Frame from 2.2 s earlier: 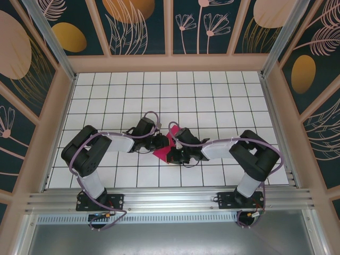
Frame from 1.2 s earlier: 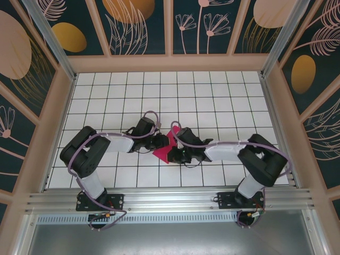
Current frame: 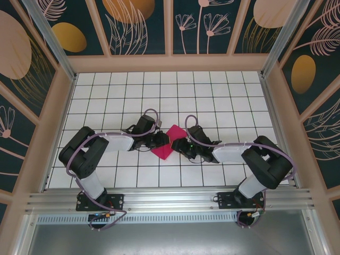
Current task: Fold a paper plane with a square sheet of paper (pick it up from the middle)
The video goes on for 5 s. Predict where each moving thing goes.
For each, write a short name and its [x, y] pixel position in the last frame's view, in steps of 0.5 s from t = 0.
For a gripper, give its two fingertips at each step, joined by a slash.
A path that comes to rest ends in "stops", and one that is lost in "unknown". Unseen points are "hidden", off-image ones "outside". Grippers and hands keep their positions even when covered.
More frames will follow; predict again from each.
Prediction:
red paper sheet: [169, 142] [169, 142] [169, 142] [169, 142] [169, 142] [168, 141] [167, 141] [167, 141] [180, 136] [189, 135] [180, 143]
robot's left gripper: [168, 142]/[170, 142] [167, 142]/[168, 141] [166, 143]/[167, 142] [166, 143]/[167, 143] [165, 143]/[166, 143] [165, 143]/[166, 142] [165, 143]/[166, 142] [165, 142]/[166, 142] [152, 129]/[154, 128] [129, 128]/[132, 126] [121, 130]/[124, 128]
robot's right gripper: [173, 146]/[179, 150] [172, 145]/[178, 150] [171, 144]/[177, 149] [172, 142]/[177, 147] [173, 141]/[179, 147] [169, 138]/[175, 143] [169, 141]/[173, 144] [169, 143]/[170, 144] [175, 133]/[176, 133] [196, 136]/[197, 136] [168, 147]/[174, 145]

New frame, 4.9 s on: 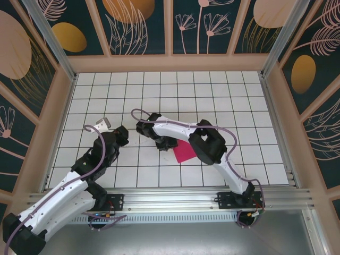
robot's left gripper: [121, 129]/[124, 127] [138, 134]/[142, 132] [165, 140]/[170, 137] [171, 138]/[175, 136] [170, 138]/[174, 136] [171, 140]/[174, 138] [168, 141]/[175, 141] [174, 156]/[184, 163] [175, 154]/[180, 158] [176, 153]/[176, 154] [178, 157]/[178, 157]
robot's right gripper: [173, 146]/[176, 145] [168, 137]/[178, 137] [189, 133]/[196, 135] [185, 140]/[191, 142] [183, 144]/[187, 145] [183, 145]/[185, 146] [184, 145]/[184, 145] [183, 145]/[183, 145] [183, 145]/[183, 146] [183, 144]/[185, 146] [184, 133]/[185, 134]

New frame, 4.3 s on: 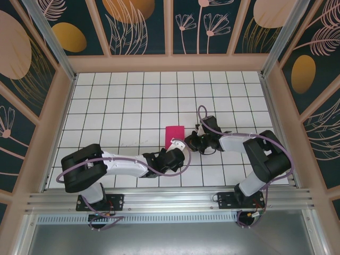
robot's left gripper: [176, 153]/[177, 154] [177, 156]/[177, 156] [177, 158]/[178, 159] [174, 155]/[174, 155] [171, 155]/[172, 155] [169, 154]/[170, 154] stops
robot's right gripper: [183, 145]/[184, 146] [186, 135]/[188, 137] [177, 136]/[178, 136] [176, 138]/[177, 139] stops

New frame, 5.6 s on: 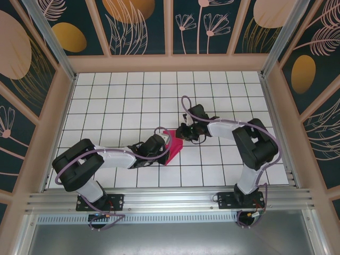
robot's right gripper: [176, 136]/[178, 137] [176, 138]/[177, 138] [175, 138]/[176, 138] [175, 138]/[176, 138] [179, 133]/[179, 133] [175, 148]/[175, 149] [173, 149]/[173, 149] [174, 150]/[175, 150] [178, 148]/[179, 148] [180, 144]/[181, 144] [181, 143]/[182, 143]

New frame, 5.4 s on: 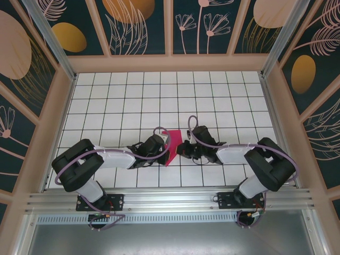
robot's right gripper: [176, 151]/[177, 151] [175, 154]/[175, 154] [173, 155]/[173, 155] [172, 157]/[173, 157] [170, 160]/[171, 160] [170, 160]/[170, 160] [168, 163]/[169, 163] [168, 163]/[168, 163] stops

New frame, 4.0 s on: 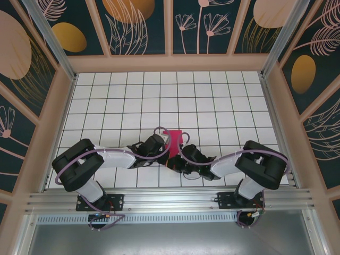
robot's left gripper: [167, 154]/[168, 155] [168, 154]/[168, 155] [168, 154]/[168, 155] [167, 154]/[168, 154] [166, 145]/[173, 147] [168, 144]/[171, 144] [172, 152]/[172, 152] [169, 156]/[170, 156] stops
robot's right gripper: [167, 164]/[167, 164] [166, 164]/[167, 165] [166, 165]/[167, 165] [166, 165]/[167, 165] [180, 147]/[180, 147] [173, 146]/[174, 146] [174, 147]/[174, 148] [173, 146]/[174, 146] [173, 147]/[174, 147] [179, 146]/[179, 146] [183, 142]/[184, 143]

